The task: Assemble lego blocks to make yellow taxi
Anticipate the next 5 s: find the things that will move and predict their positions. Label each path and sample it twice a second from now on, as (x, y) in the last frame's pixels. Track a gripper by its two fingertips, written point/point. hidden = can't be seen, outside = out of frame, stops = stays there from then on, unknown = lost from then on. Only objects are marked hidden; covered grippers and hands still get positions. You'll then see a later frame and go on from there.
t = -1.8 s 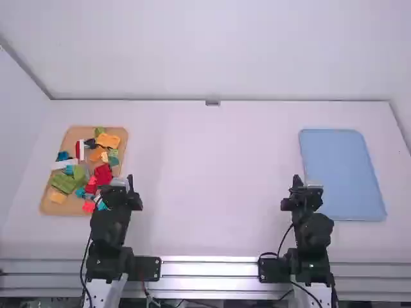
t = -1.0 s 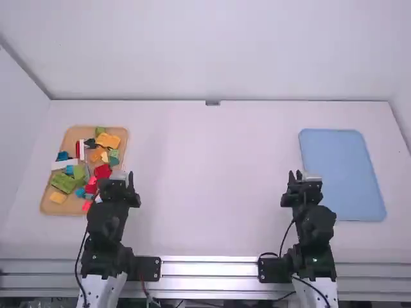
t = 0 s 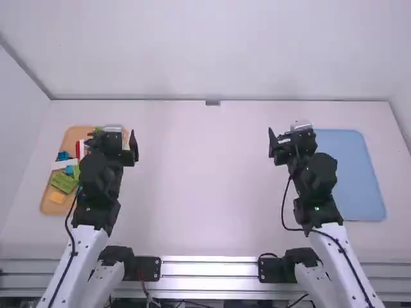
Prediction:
robot's left gripper: (107, 131)/(132, 132) (90, 109)/(122, 105) (93, 93)/(124, 91) (85, 107)/(111, 99) (96, 133)/(119, 121) (103, 139)/(122, 124) (105, 148)/(119, 129) (108, 152)/(119, 133) (106, 151)/(117, 135) (109, 152)/(117, 140) (106, 153)/(117, 138)
robot's right gripper: (270, 129)/(295, 123) (254, 111)/(284, 102) (252, 109)/(282, 99) (251, 109)/(282, 99) (251, 111)/(281, 101) (251, 113)/(281, 103) (251, 115)/(280, 105) stops

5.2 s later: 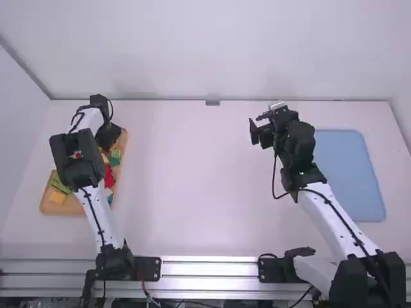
yellow wheeled lego car base: hidden hidden hidden (206, 175) (207, 191) (201, 192) (204, 195) stops
robot's left gripper: (107, 149)/(114, 141) (96, 141)/(106, 132) (147, 123)/(161, 120) (196, 174)/(202, 186) (202, 185)/(204, 199) (198, 183)/(201, 195) (201, 187)/(201, 203) (200, 184)/(201, 208) (191, 149)/(204, 171) (120, 146)/(145, 139) (92, 171)/(116, 154)
robot's right gripper: (250, 119)/(279, 108) (250, 119)/(279, 108) (248, 119)/(277, 108) (246, 120)/(274, 109) (245, 124)/(273, 112) (239, 126)/(266, 113) (239, 126)/(266, 114) (239, 127)/(266, 114) (238, 127)/(266, 114) (236, 124)/(264, 111) (236, 123)/(264, 110)

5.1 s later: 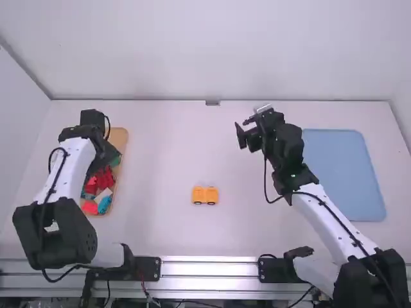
robot's left gripper: (85, 177)/(108, 159) (42, 191)/(62, 166) (47, 201)/(57, 187) (53, 203)/(63, 190) (50, 206)/(60, 192) (53, 206)/(63, 194) (56, 207)/(66, 195) (56, 205)/(64, 195) (59, 202)/(65, 194) stops

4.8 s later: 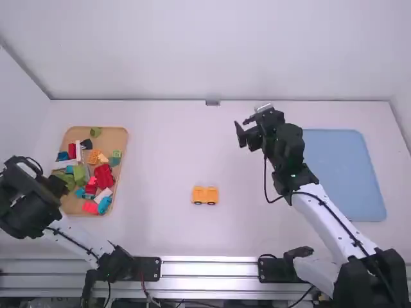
light yellow lego brick: hidden hidden (108, 132) (136, 130) (164, 128) (186, 126) (196, 126) (211, 125) (229, 156) (234, 177) (237, 190)
robot's left gripper: (60, 202)/(65, 195) (45, 187)/(51, 179) (107, 137)/(113, 136) (176, 129)/(179, 134) (190, 128)/(192, 134) (190, 129)/(192, 135) (190, 124)/(193, 140) (188, 128)/(194, 143) (172, 126)/(188, 135) (147, 125)/(172, 132) (137, 121)/(164, 128)
robot's right gripper: (236, 122)/(264, 109) (230, 125)/(257, 110) (215, 114)/(233, 98) (205, 128)/(203, 108) (195, 136)/(190, 118) (185, 133)/(184, 122) (185, 129)/(184, 123) (205, 120)/(209, 117) (225, 151)/(232, 149) (228, 168)/(236, 166) (235, 189)/(242, 189)

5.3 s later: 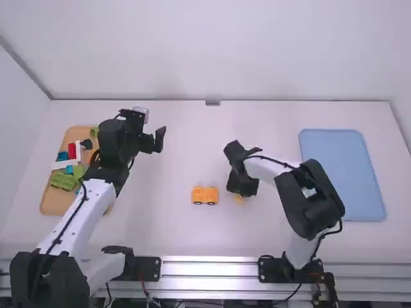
robot's left gripper: (138, 121)/(165, 128) (138, 122)/(165, 129) (138, 123)/(165, 129) (138, 123)/(165, 130) (138, 123)/(165, 130) (138, 123)/(165, 130) (136, 123)/(162, 129) (131, 124)/(158, 128) (134, 127)/(161, 132) (164, 137)/(181, 158) (181, 147)/(188, 173)
robot's right gripper: (237, 191)/(244, 193) (242, 186)/(245, 192) (241, 189)/(242, 196) (241, 193)/(243, 200) (241, 185)/(244, 208) (243, 164)/(250, 186) (251, 130)/(269, 151) (273, 134)/(300, 144) (260, 136)/(283, 129) (241, 158)/(244, 136) (234, 177)/(231, 153)

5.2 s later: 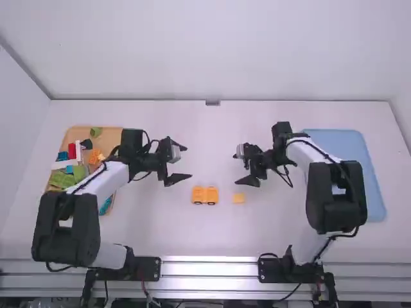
yellow wheeled lego car base: (205, 195) (205, 195) (205, 195) (205, 195) (205, 195) (205, 195) (205, 195) (205, 195) (206, 192) (208, 182) (209, 176)
light yellow lego brick: (239, 198) (239, 198) (239, 198) (239, 198) (239, 198) (238, 197) (238, 194) (233, 192) (231, 188) (224, 180) (219, 175)
robot's left gripper: (188, 149)/(192, 175) (190, 153)/(193, 176) (194, 167)/(194, 192) (198, 174)/(197, 199) (195, 178)/(199, 202) (196, 179)/(199, 203) (197, 181)/(199, 206) (202, 182)/(203, 206) (204, 186)/(204, 198) (206, 177)/(206, 190) (209, 170)/(210, 183)
robot's right gripper: (236, 183)/(234, 159) (235, 200)/(233, 175) (236, 197)/(242, 173) (238, 206)/(241, 182) (238, 205)/(238, 187) (237, 202)/(237, 192) (237, 200)/(237, 193) (233, 195)/(232, 189) (230, 192)/(229, 185) (218, 181)/(218, 174) (214, 177)/(214, 171)

